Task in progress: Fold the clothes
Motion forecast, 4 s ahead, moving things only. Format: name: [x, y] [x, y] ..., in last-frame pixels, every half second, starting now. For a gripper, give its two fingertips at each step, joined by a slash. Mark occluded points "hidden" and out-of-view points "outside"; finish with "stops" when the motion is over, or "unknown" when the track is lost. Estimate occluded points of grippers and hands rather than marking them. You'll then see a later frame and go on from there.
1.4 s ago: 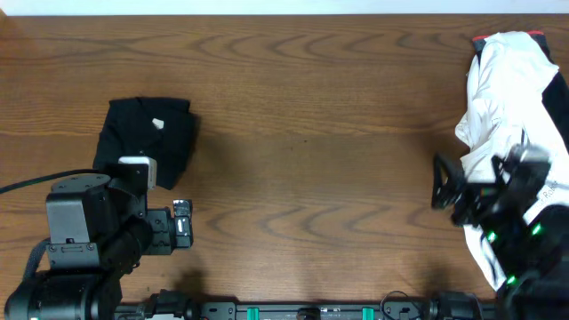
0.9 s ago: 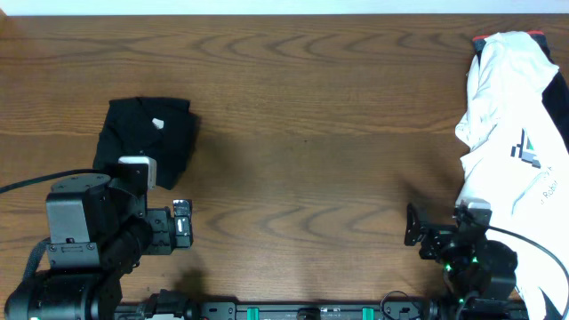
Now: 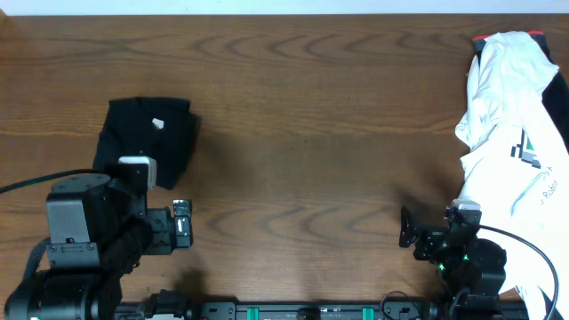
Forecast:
robot's left gripper: [135, 196]/[191, 199] [135, 196]/[191, 199] [114, 182]/[178, 188] [131, 194]/[189, 199] [149, 189]/[201, 193] [160, 192]/[207, 196] stops

